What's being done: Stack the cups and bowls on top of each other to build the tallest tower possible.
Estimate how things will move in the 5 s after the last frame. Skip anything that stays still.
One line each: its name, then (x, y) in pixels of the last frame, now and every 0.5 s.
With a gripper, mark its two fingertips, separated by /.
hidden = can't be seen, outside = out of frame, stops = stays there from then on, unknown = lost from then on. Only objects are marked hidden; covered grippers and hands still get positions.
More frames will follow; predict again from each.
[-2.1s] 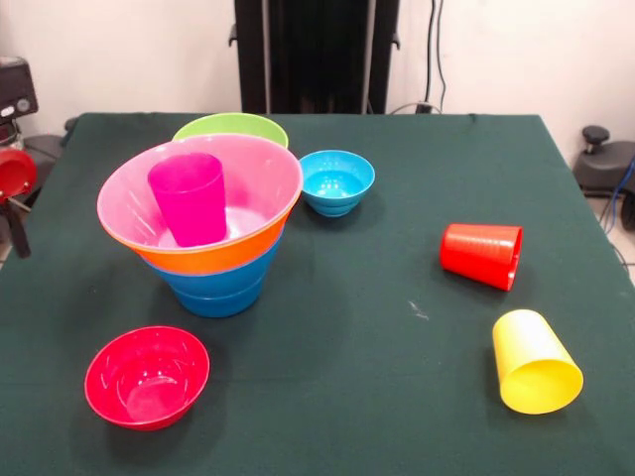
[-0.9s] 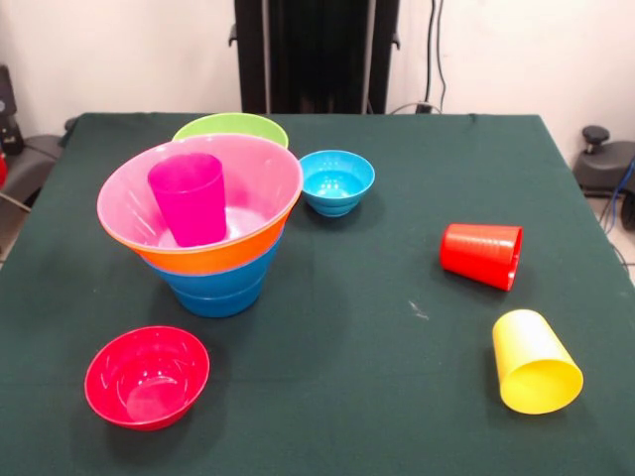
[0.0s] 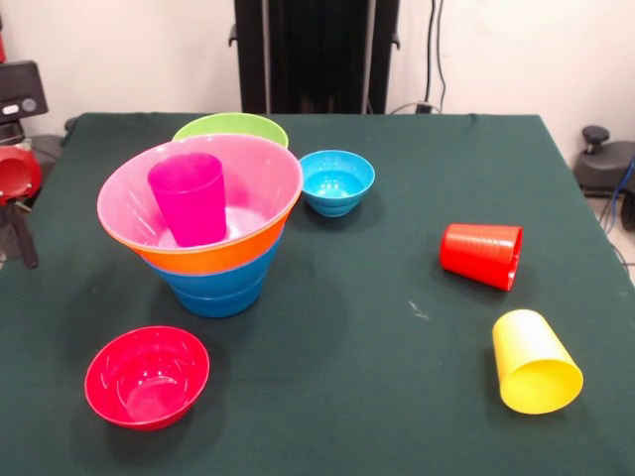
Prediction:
gripper: (32, 267)/(19, 260) (58, 268)/(42, 261) (88, 283)/(69, 277) (96, 298)/(78, 290) (95, 309)/(78, 300) (85, 333)/(72, 323) (89, 344)/(78, 333) (102, 313)/(92, 301) (108, 296)/(99, 286) (129, 305)/(119, 294) (124, 336)/(117, 325)

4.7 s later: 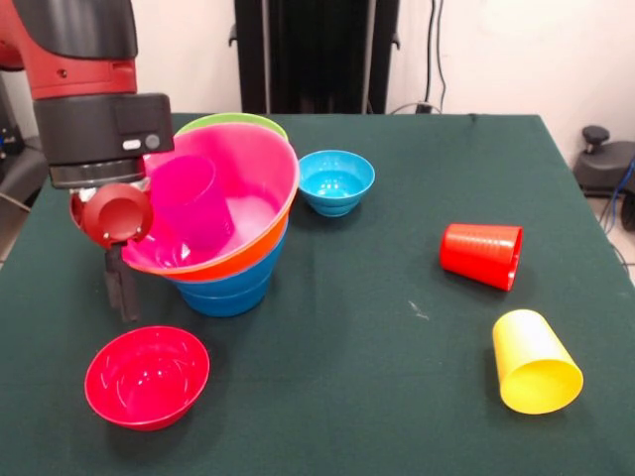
large pink bowl: (201, 200) (192, 203) (183, 206) stops
large orange bowl: (204, 215) (196, 214) (187, 213) stops
magenta cup: (190, 203) (177, 207) (159, 219) (159, 219) (161, 223) (164, 244) (166, 250) (162, 248) (165, 251) (166, 251) (158, 245)
gripper: (130, 319)/(122, 308) (121, 357)/(114, 345) (128, 369)/(128, 369) (142, 371)/(142, 371) (140, 368)/(140, 368) (144, 306)/(144, 306) (145, 226)/(145, 226) (116, 223)/(116, 223) (80, 230)/(80, 230) (61, 222)/(61, 222) (23, 220)/(23, 220)

